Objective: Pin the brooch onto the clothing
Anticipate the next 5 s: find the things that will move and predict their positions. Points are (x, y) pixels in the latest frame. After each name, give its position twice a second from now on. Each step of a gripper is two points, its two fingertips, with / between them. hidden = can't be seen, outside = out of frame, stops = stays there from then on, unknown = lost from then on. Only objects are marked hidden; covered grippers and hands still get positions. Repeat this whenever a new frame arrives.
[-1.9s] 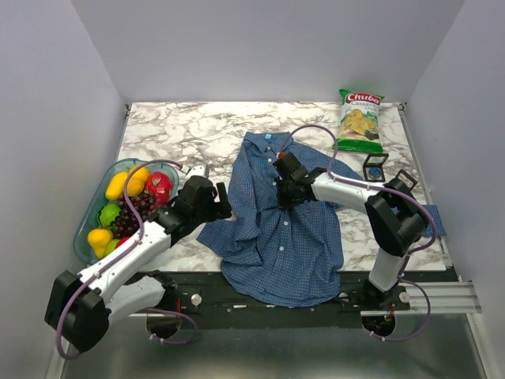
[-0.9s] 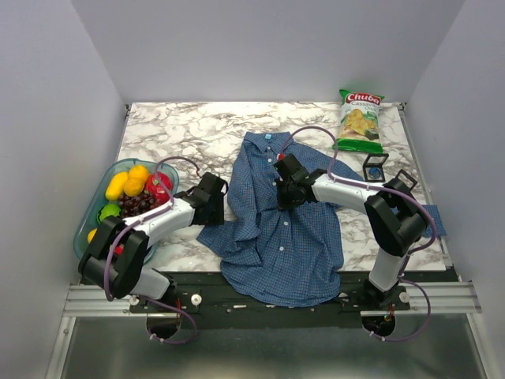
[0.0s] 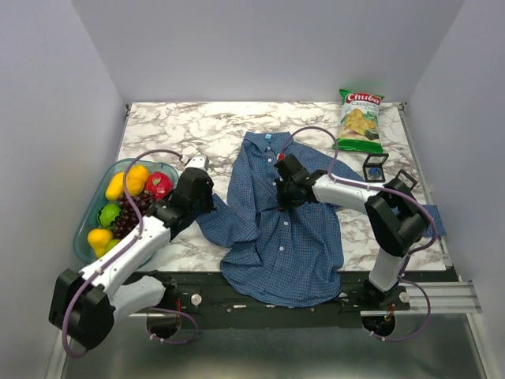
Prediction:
robot's left gripper: (212, 199)/(212, 199) (165, 181)/(165, 181) (164, 199)/(164, 199) (164, 203)/(186, 210) (213, 192)/(230, 190) (240, 187)/(245, 186) (233, 185)/(235, 185) (221, 167)/(223, 167) (208, 157)/(213, 156) (225, 162)/(235, 160) (216, 159)/(226, 157)
robot's right gripper: (280, 207)/(280, 207) (279, 206)/(279, 206) (279, 204)/(279, 204) (278, 204)/(278, 204) (270, 195)/(288, 192) (280, 184)/(300, 182) (301, 180)/(321, 181) (311, 172)/(332, 175) (314, 166)/(334, 169) (312, 171)/(331, 175) (311, 160)/(330, 165)

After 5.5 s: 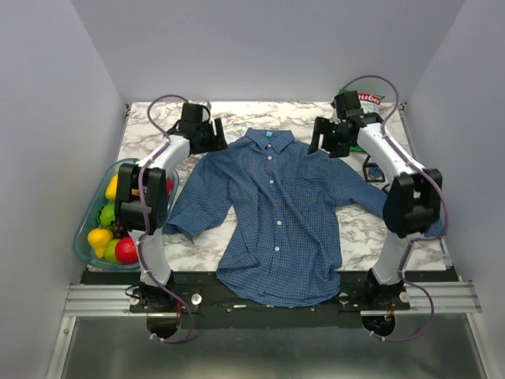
robot's left gripper: (209, 150)/(226, 146) (195, 136)/(218, 135) (195, 141)/(218, 141) (195, 142)/(218, 142) (195, 143)/(218, 142) (194, 143)/(217, 142) (193, 143)/(217, 142) (214, 156)/(237, 159) (223, 181)/(245, 185) (225, 184)/(241, 186) (228, 190)/(228, 190)
robot's right gripper: (308, 153)/(327, 157) (255, 248)/(269, 240) (242, 260)/(256, 250) (244, 257)/(248, 254) (216, 254)/(216, 254) (186, 263)/(186, 263) (193, 275)/(201, 261) (248, 215)/(266, 205) (321, 197)/(341, 202) (328, 206)/(344, 211) (335, 209)/(335, 209)

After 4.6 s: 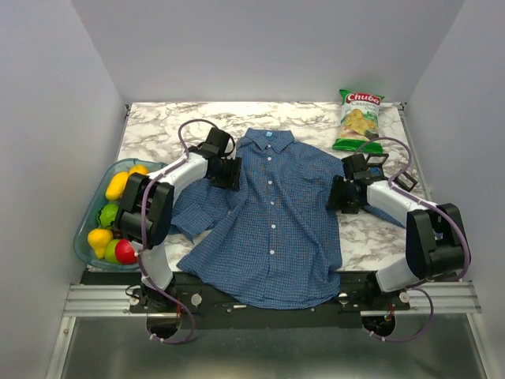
robot's left gripper: (227, 187)/(238, 188) (224, 188)/(224, 188) (205, 186)/(205, 186) (195, 178)/(213, 181) (192, 153)/(217, 157) (193, 152)/(219, 155) (190, 152)/(215, 155) (188, 152)/(214, 155) (186, 152)/(212, 155) (187, 152)/(212, 154) (193, 153)/(217, 156)
robot's right gripper: (329, 207)/(341, 211) (335, 209)/(335, 209) (340, 206)/(340, 206) (336, 201)/(349, 205) (357, 164)/(375, 171) (391, 181)/(406, 190) (395, 186)/(410, 194) (394, 189)/(408, 197) (397, 190)/(406, 195) (395, 189)/(405, 194) (363, 186)/(373, 190)

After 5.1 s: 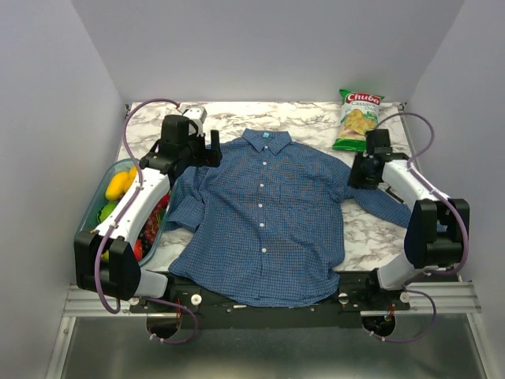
robot's left gripper: (197, 153)/(221, 155) (238, 165)/(256, 168) (259, 181)/(272, 182) (271, 191)/(280, 191) (279, 193)/(280, 193) (280, 193)/(280, 193) (276, 196)/(276, 196) (274, 195)/(274, 195) (275, 194)/(275, 194) (273, 194)/(278, 192) (247, 172)/(260, 166)
robot's right gripper: (349, 184)/(360, 187) (296, 191)/(305, 190) (280, 201)/(289, 198) (276, 201)/(284, 196) (276, 202)/(284, 197) (276, 201)/(288, 195) (268, 202)/(282, 194) (268, 203)/(279, 196) (272, 202)/(277, 198) (279, 199)/(279, 199) (288, 199)/(288, 199)

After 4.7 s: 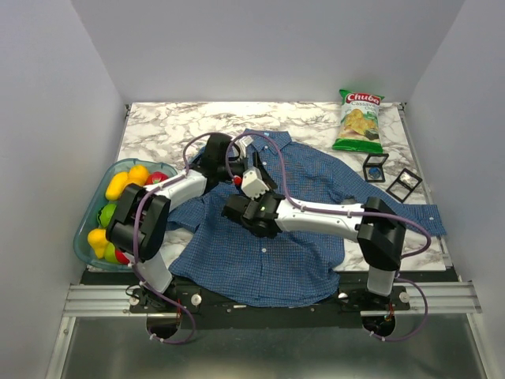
round brooch: hidden hidden hidden (270, 182) (274, 180) (276, 177) (277, 180) (279, 190) stops
robot's left gripper: (265, 190)/(276, 185) (244, 164)/(256, 161) (257, 153)/(259, 159) (267, 167)/(266, 173) (273, 178)/(273, 180) (274, 180)/(274, 180) (275, 181)/(275, 181) (277, 190)/(277, 190) stops
robot's right gripper: (282, 200)/(282, 200) (293, 185)/(293, 185) (272, 180)/(272, 180) (273, 183)/(273, 183) (275, 182)/(275, 182) (276, 183)/(279, 180) (280, 187)/(291, 181) (280, 185)/(289, 180) (280, 186)/(286, 182) (281, 187)/(283, 186) (283, 187)/(283, 187)

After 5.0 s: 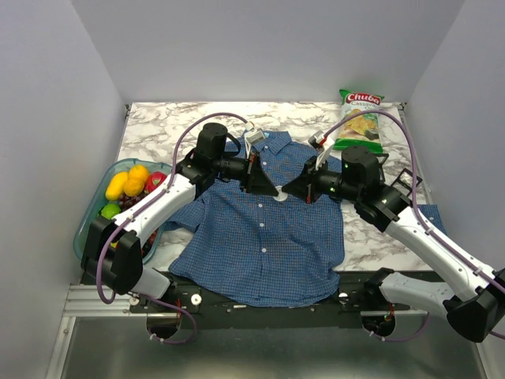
round brooch: (280, 193) (281, 194) (281, 194) (280, 194) (280, 194) (280, 194) (280, 194) (280, 194) (279, 195) (281, 198) (284, 204)

